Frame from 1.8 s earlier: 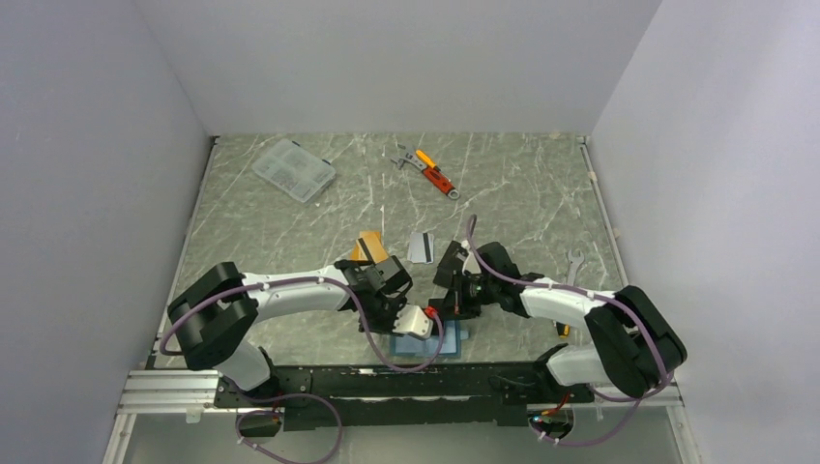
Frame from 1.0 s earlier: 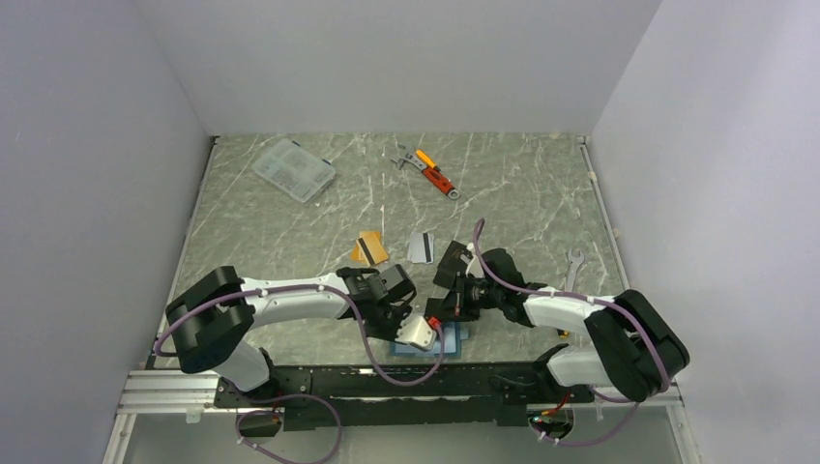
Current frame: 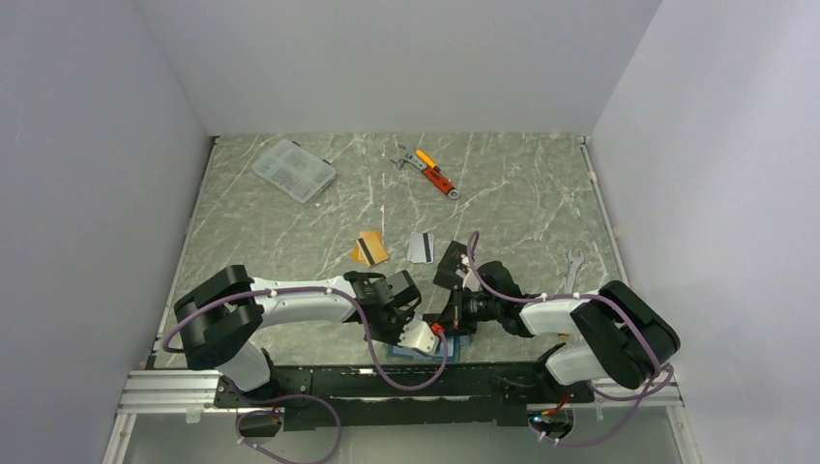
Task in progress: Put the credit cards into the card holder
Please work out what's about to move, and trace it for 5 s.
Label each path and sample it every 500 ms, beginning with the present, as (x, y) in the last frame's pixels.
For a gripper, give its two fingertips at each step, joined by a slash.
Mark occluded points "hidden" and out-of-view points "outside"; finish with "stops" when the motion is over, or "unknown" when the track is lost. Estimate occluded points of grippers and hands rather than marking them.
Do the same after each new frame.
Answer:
robot's right gripper: (428, 332)/(429, 332) (427, 334)/(427, 334) (428, 338)/(428, 338) (427, 341)/(427, 341) (424, 337)/(424, 337) (429, 341)/(430, 341) (431, 349)/(431, 349) (428, 348)/(428, 349) (423, 337)/(423, 337) stops

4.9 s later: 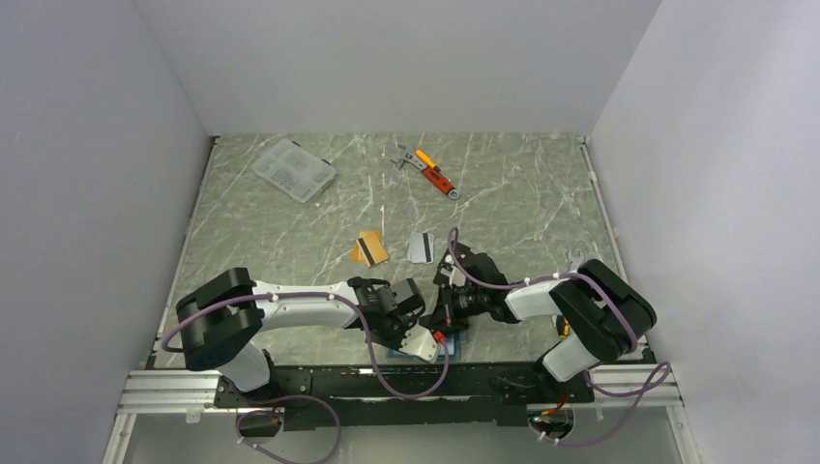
robot's left gripper: (389, 338)/(389, 338) (389, 338)/(389, 338) (389, 339)/(389, 339) (389, 339)/(389, 339) (389, 339)/(389, 339) (389, 339)/(389, 339) (389, 339)/(389, 339) (389, 339)/(389, 339) (389, 338)/(389, 338) (399, 312)/(399, 312) (405, 319)/(405, 319)
robot's right gripper: (422, 334)/(422, 334) (422, 333)/(422, 333) (422, 332)/(422, 332) (422, 330)/(422, 330) (423, 330)/(423, 330) (424, 329)/(424, 329) (423, 330)/(423, 330) (422, 327)/(427, 328) (434, 328)/(441, 330) (421, 321)/(427, 323) (418, 319)/(424, 321)

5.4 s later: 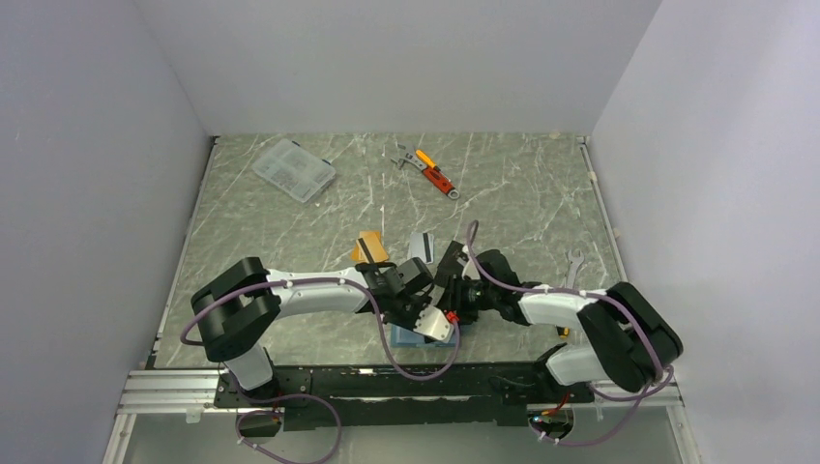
robot's left gripper: (409, 319)/(409, 319) (409, 319)/(409, 319) (406, 320)/(406, 320) (388, 327)/(387, 328) (387, 333)/(387, 333) (387, 333)/(387, 333) (387, 333)/(387, 333) (388, 333)/(388, 333) (401, 321)/(401, 321) (396, 326)/(396, 326) (396, 329)/(396, 329)

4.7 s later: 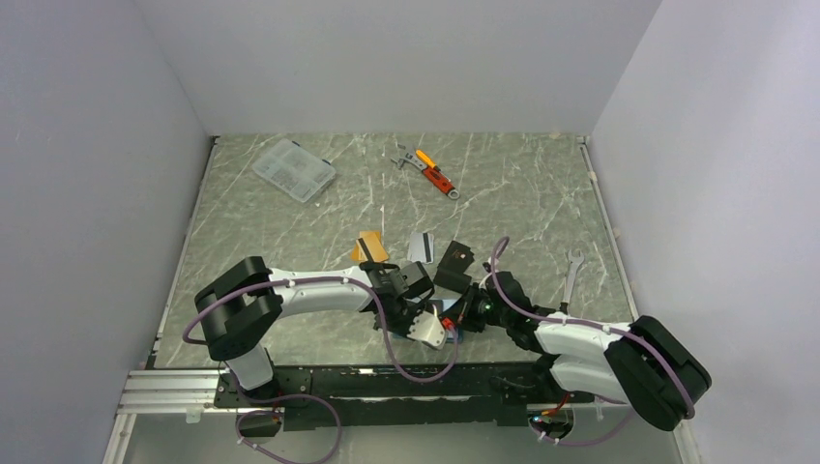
black credit card: (428, 317) (423, 317) (415, 319) (414, 319) (411, 319) (408, 319) stops
robot's left gripper: (396, 327)/(396, 327) (396, 330)/(396, 330) (390, 318)/(390, 318) (389, 321)/(389, 321) (389, 321)/(389, 321) (389, 321)/(389, 321) (389, 321)/(389, 321) (388, 321)/(388, 321) (376, 293)/(375, 298) (320, 205)/(336, 240) (339, 225)/(357, 248)
robot's right gripper: (440, 317)/(440, 317) (430, 317)/(431, 317) (425, 318)/(425, 318) (434, 313)/(438, 315) (429, 316)/(429, 316) (419, 317)/(419, 317) (419, 316)/(419, 316) (416, 316)/(416, 316) (430, 301)/(433, 302) (411, 238)/(422, 241) (397, 234)/(405, 235)

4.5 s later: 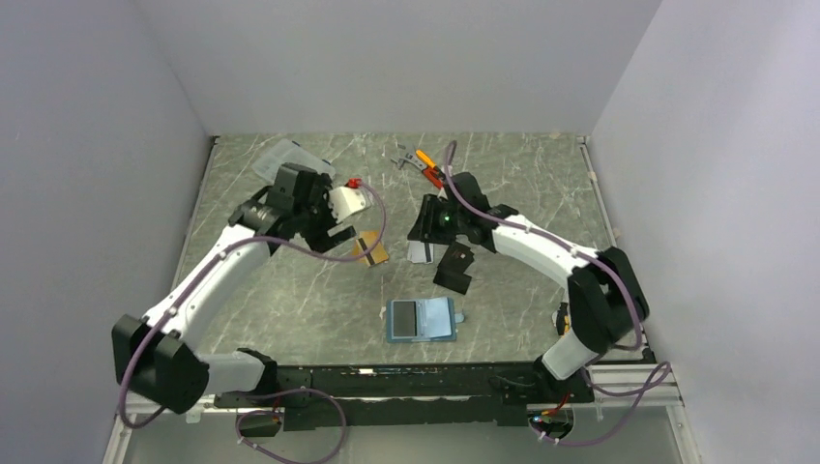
robot's left gripper: (319, 206)/(335, 240) (340, 226)/(358, 248) (353, 241)/(366, 249) (351, 252)/(365, 257) (349, 249)/(363, 254) (353, 233)/(367, 239) (353, 237)/(365, 247) (350, 230)/(360, 241) (349, 236)/(357, 246) stops
robot's right gripper: (409, 237)/(421, 239) (396, 234)/(405, 235) (384, 241)/(387, 242) (380, 250)/(382, 251) (382, 252)/(384, 253) (387, 256)/(390, 257) (392, 247)/(399, 250) (381, 237)/(387, 241) (374, 247)/(380, 251) (373, 249)/(378, 253) (372, 250)/(372, 250)

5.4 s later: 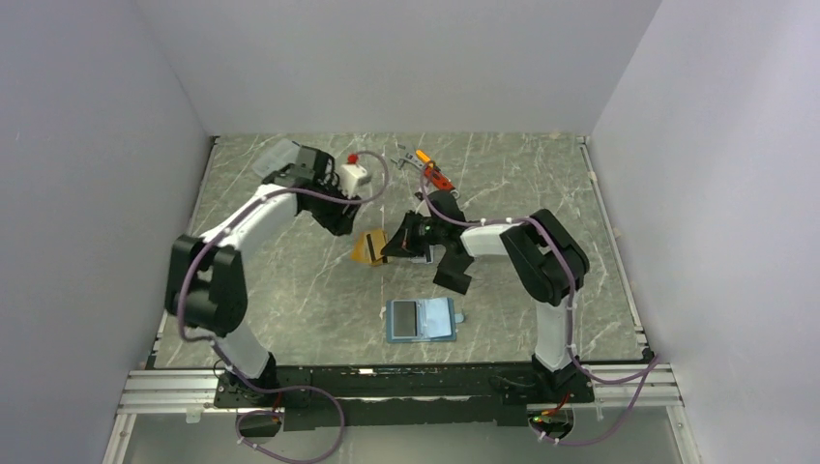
gold credit card with black stripe: (375, 246) (391, 221) (387, 223) (383, 223) (384, 211) (372, 214) (364, 220) (363, 225) (376, 237) (402, 255) (452, 311)
robot's left gripper: (339, 220)/(352, 231) (342, 200)/(358, 219) (363, 219)/(362, 226) (367, 219)/(364, 227) (367, 219)/(364, 228) (367, 217)/(364, 225) (364, 221)/(364, 221) (363, 226)/(363, 226) (364, 230)/(363, 230) (369, 227)/(370, 237) (388, 297)/(388, 309)
robot's right gripper: (382, 252)/(382, 252) (399, 235)/(399, 235) (398, 237)/(398, 237) (394, 238)/(394, 238) (396, 227)/(396, 227) (382, 230)/(382, 230) (372, 237)/(375, 235) (362, 213)/(364, 211) (366, 220)/(366, 220) (401, 242)/(401, 242) (453, 301)/(453, 301)

